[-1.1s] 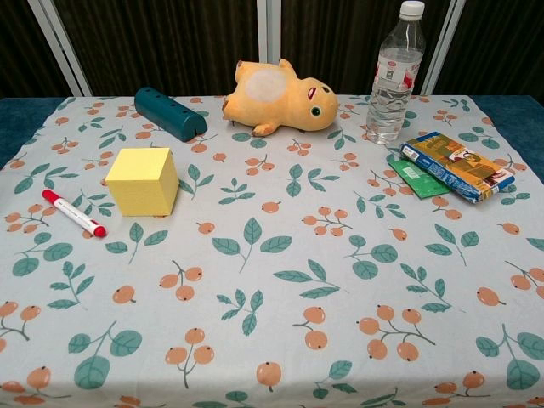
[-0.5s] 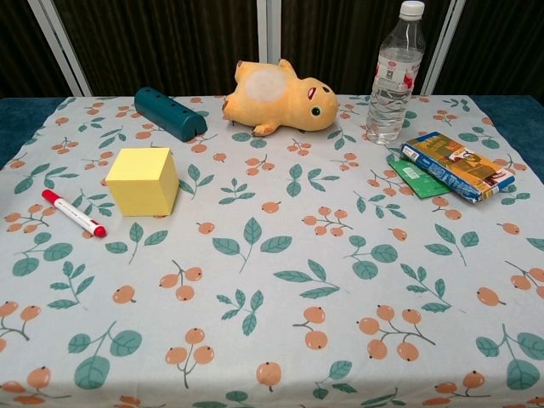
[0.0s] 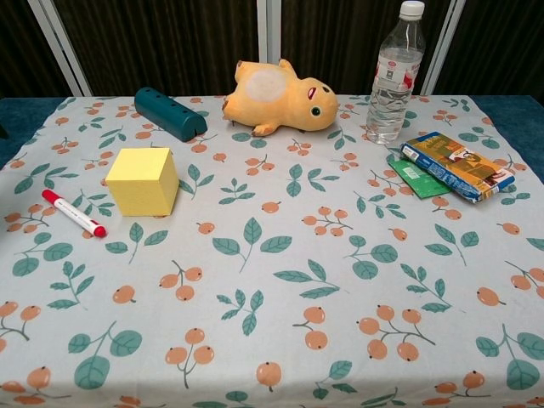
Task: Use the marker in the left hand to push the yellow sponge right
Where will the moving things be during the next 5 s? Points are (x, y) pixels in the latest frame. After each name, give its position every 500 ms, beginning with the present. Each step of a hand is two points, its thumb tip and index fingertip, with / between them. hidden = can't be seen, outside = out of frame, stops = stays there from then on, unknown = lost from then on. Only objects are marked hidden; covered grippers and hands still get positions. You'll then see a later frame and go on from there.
white marker with red cap: (74, 213) (74, 213) (74, 213) (74, 213) (73, 213) (71, 213) (60, 202) (39, 192) (82, 186) (130, 181) (146, 178)
yellow sponge cube: (143, 181) (143, 181) (143, 181) (143, 181) (143, 181) (143, 181) (143, 181) (143, 181) (159, 180) (198, 175) (219, 169)
five-fingered robot hand: outside (24, 224)/(62, 185) (51, 216)/(71, 196) (64, 219)/(78, 202) (66, 220)/(74, 205) (65, 218)/(66, 204) (55, 209)/(49, 195) (32, 200)/(24, 186) (76, 193)/(69, 180) (125, 187)/(119, 173) (139, 184)/(133, 170)

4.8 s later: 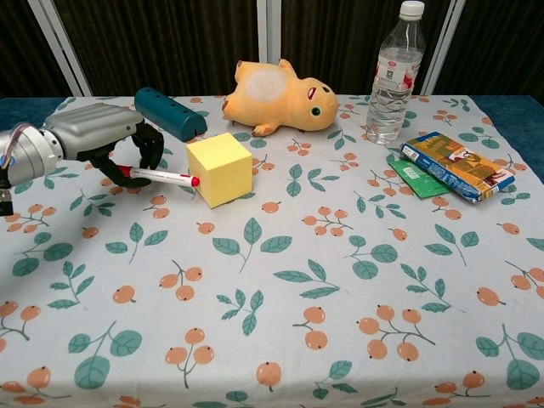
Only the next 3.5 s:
white marker with red cap: (156, 176) (139, 178) (160, 167) (194, 160) (199, 154) (172, 158) (135, 194) (144, 201)
yellow sponge cube: (220, 169) (219, 168) (231, 166) (270, 165) (295, 167) (310, 168) stops
five-fingered robot hand: (150, 181)/(144, 167) (132, 185)/(125, 171) (157, 174)/(148, 161) (191, 167)/(183, 153) (196, 160)/(188, 147) (168, 163)/(159, 148) (117, 187)/(117, 160) (86, 159)/(110, 118)

